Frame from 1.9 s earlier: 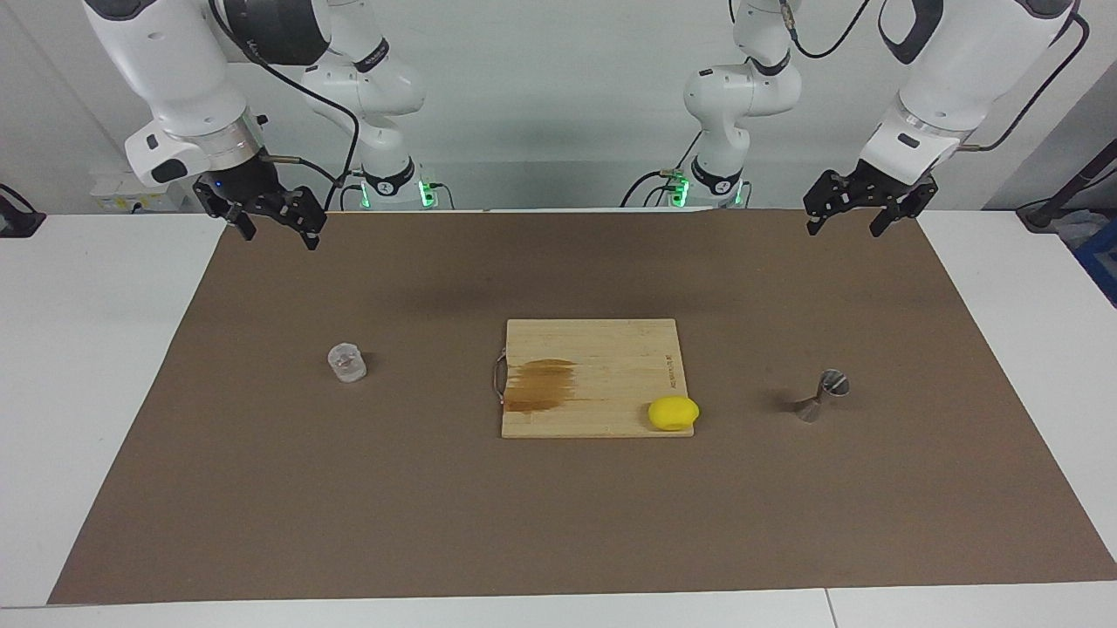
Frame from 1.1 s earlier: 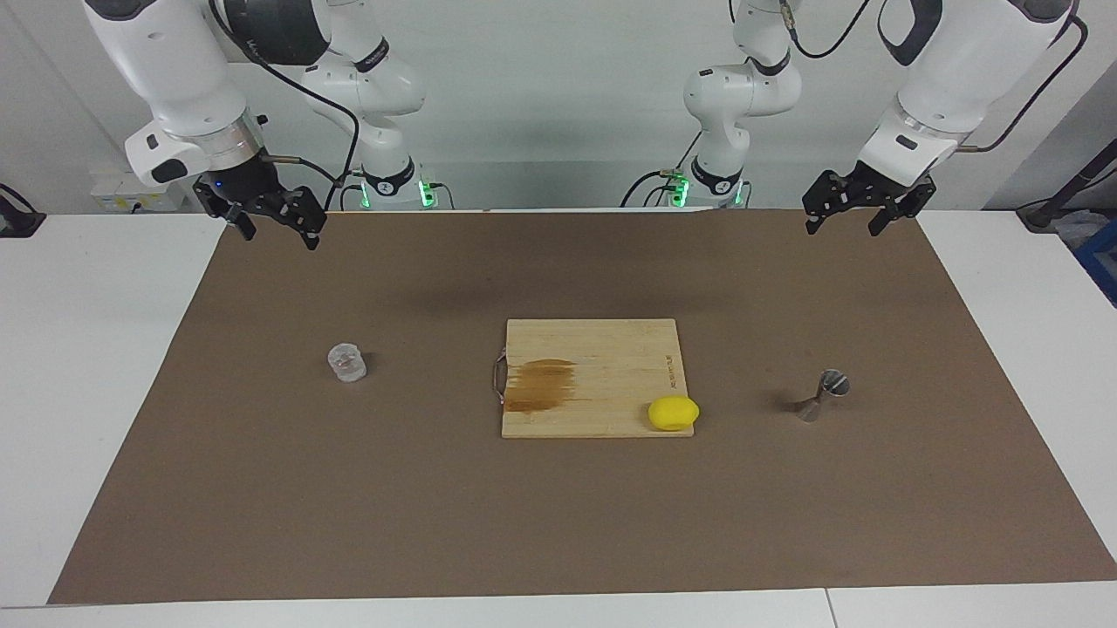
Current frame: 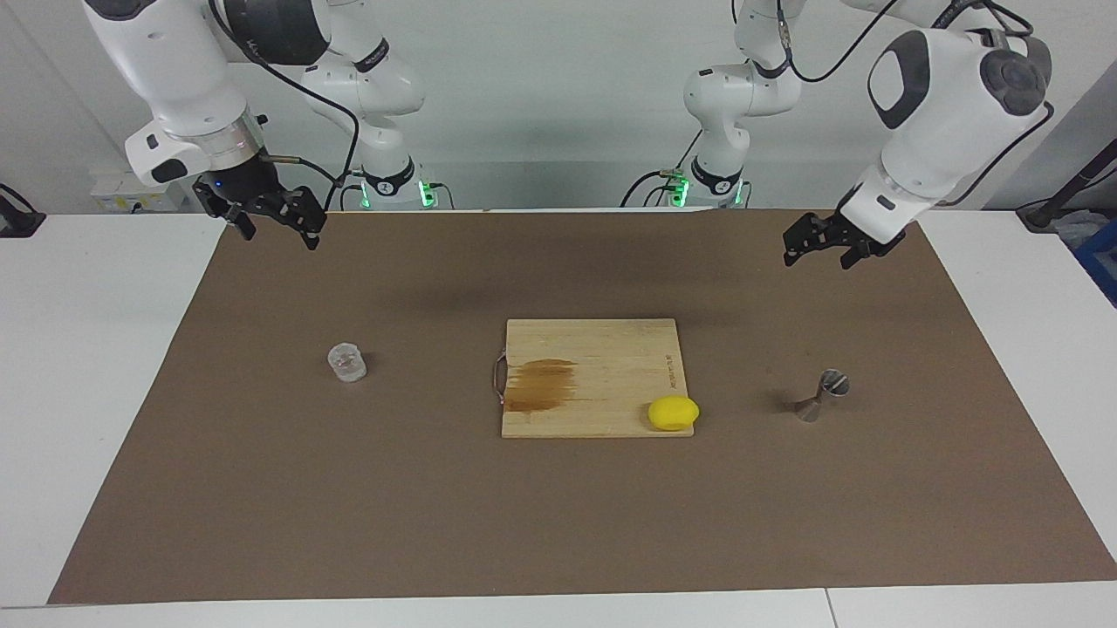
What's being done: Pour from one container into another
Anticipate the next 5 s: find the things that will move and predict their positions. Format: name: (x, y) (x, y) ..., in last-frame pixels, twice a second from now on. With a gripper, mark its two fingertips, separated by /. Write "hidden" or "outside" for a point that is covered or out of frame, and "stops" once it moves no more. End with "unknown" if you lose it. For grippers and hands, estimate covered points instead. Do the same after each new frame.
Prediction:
metal jigger: (824, 396) (824, 396) (824, 396) (824, 396) (824, 396) (824, 396) (824, 396) (819, 394) (805, 392) (753, 385) (698, 379)
robot's left gripper: (793, 284)/(840, 284) (817, 317)/(834, 296) (843, 354)/(833, 315) (878, 387)/(844, 343) (856, 397)/(822, 352) (854, 401)/(819, 358) (847, 399)/(818, 362) (838, 394)/(820, 371) (825, 393)/(807, 369) (751, 382)/(739, 356) (728, 376)/(717, 348)

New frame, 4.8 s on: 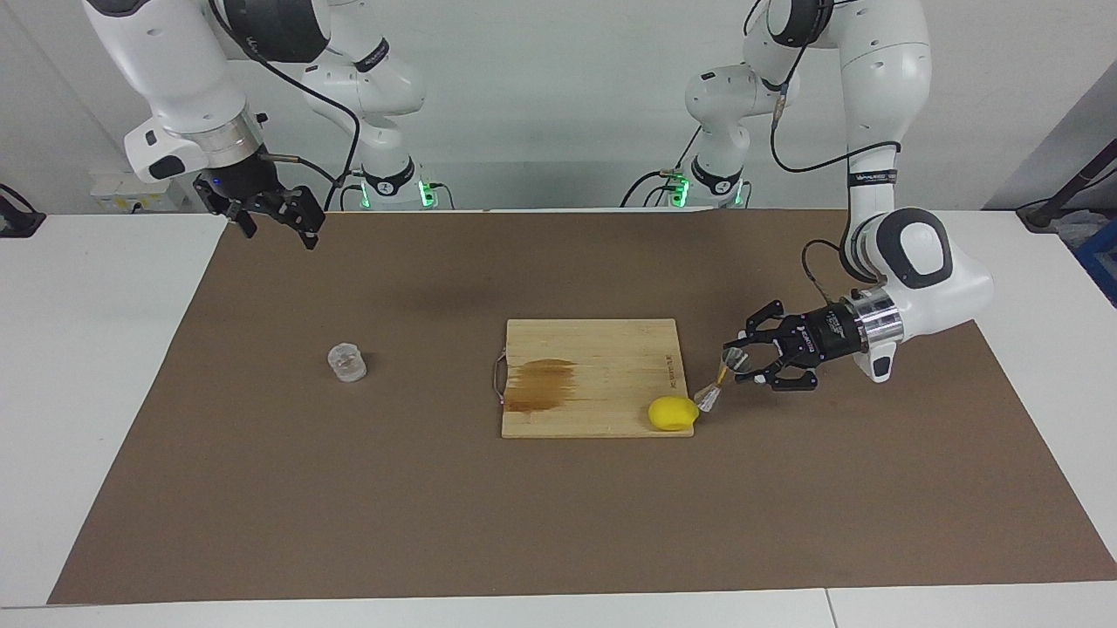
metal jigger: (721, 380) (661, 377) (601, 373) (548, 369) stops
robot's left gripper: (741, 380)/(729, 352) (683, 372)/(673, 343) (589, 369)/(579, 341) (541, 369)/(528, 344) (541, 369)/(528, 346) (540, 368)/(526, 345) (551, 375)/(526, 331) (566, 367)/(542, 319) (627, 366)/(614, 317) (698, 376)/(689, 330) (761, 385)/(767, 346)
robot's right gripper: (254, 234)/(311, 244) (254, 232)/(299, 251) (254, 254)/(275, 288) (266, 294)/(267, 335) (284, 330)/(279, 373) (310, 342)/(304, 384) (318, 345)/(312, 386) (329, 340)/(321, 380) (340, 339)/(330, 379) (345, 346)/(335, 384) (352, 347)/(343, 386)

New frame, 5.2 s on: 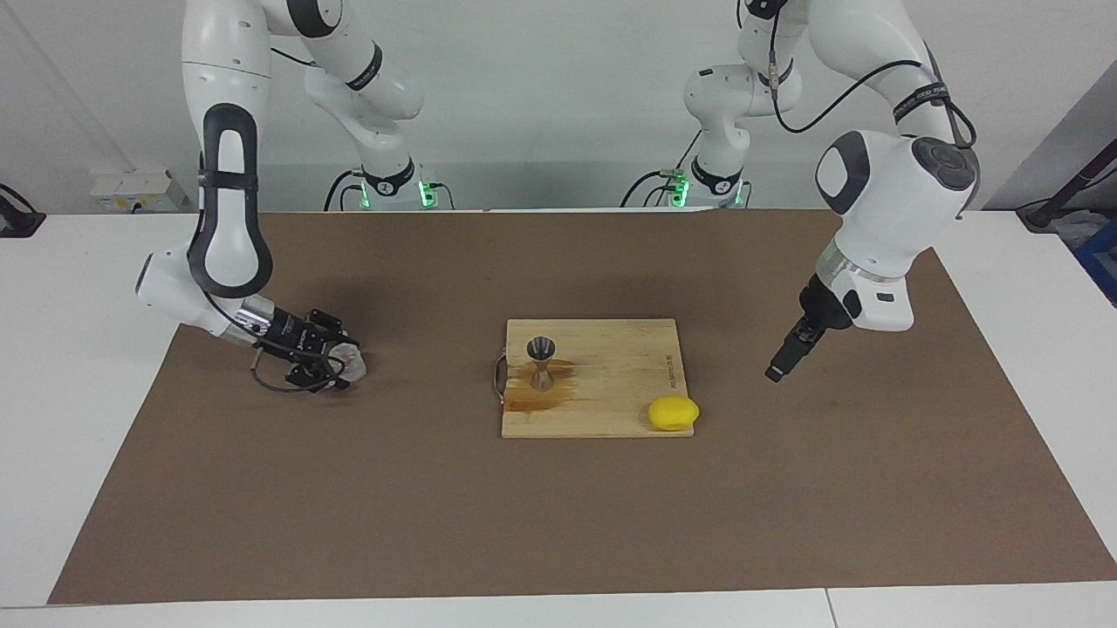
small clear glass: (347, 363) (347, 361) (348, 363) (383, 363) (433, 362) (472, 360) (497, 358) (507, 356) stops
robot's left gripper: (776, 377)/(798, 346) (807, 335)/(857, 328) (814, 261)/(872, 264) (810, 249)/(868, 252) (819, 235)/(877, 237) (822, 223)/(880, 224) stops
robot's right gripper: (356, 348)/(347, 386) (357, 359)/(352, 379) (357, 360)/(350, 382) (388, 359)/(382, 384) (434, 360)/(429, 386) (480, 361)/(475, 387) (500, 361)/(498, 385) (505, 354)/(509, 377) (502, 352)/(508, 375) (509, 348)/(516, 370) (506, 347)/(514, 369)

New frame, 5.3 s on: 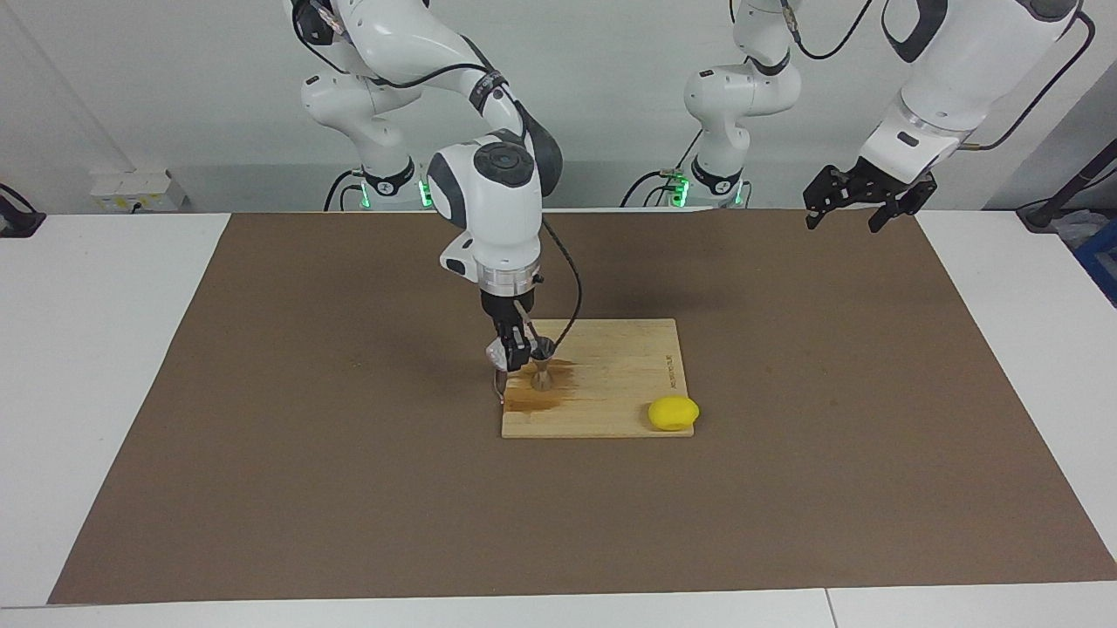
small clear glass: (508, 352) (511, 351) (466, 361) (417, 372) (372, 373) (353, 365) stops
robot's right gripper: (504, 347)/(513, 369) (510, 345)/(515, 367) (493, 352)/(494, 376) (424, 370)/(420, 396) (379, 366)/(375, 389) (363, 362)/(358, 384) (363, 355)/(356, 384) (343, 348)/(333, 388) (301, 331)/(315, 362) (314, 321)/(353, 337) (324, 294)/(373, 303)

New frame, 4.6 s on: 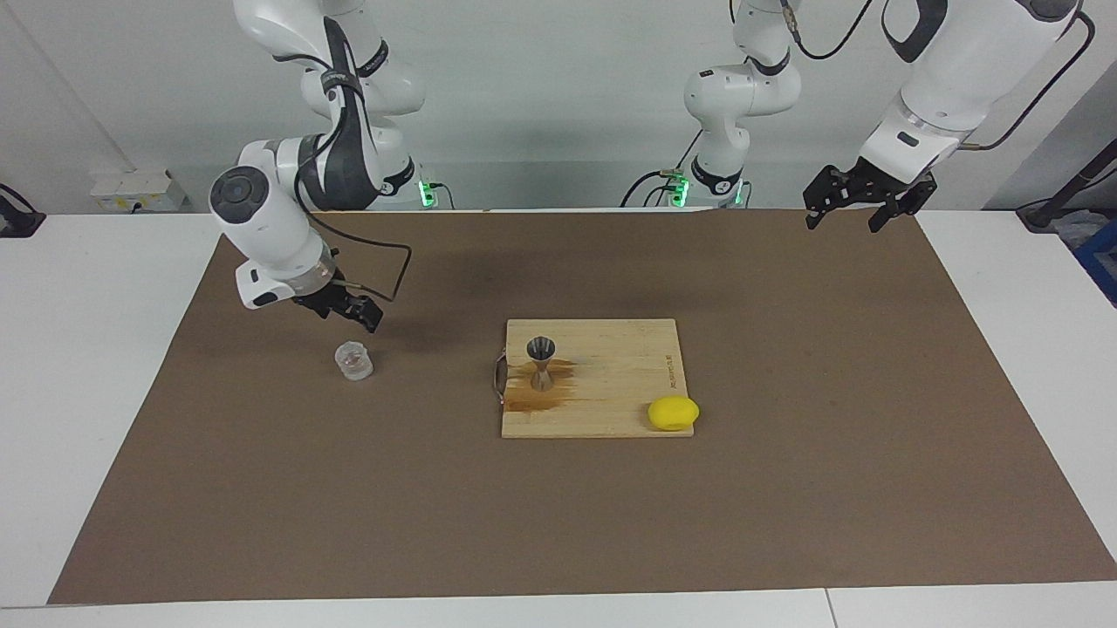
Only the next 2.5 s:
robot's right gripper: (324, 317)/(366, 331) (315, 284)/(367, 292) (267, 251)/(325, 262) (258, 244)/(317, 255) (267, 244)/(327, 253) (271, 244)/(329, 254)

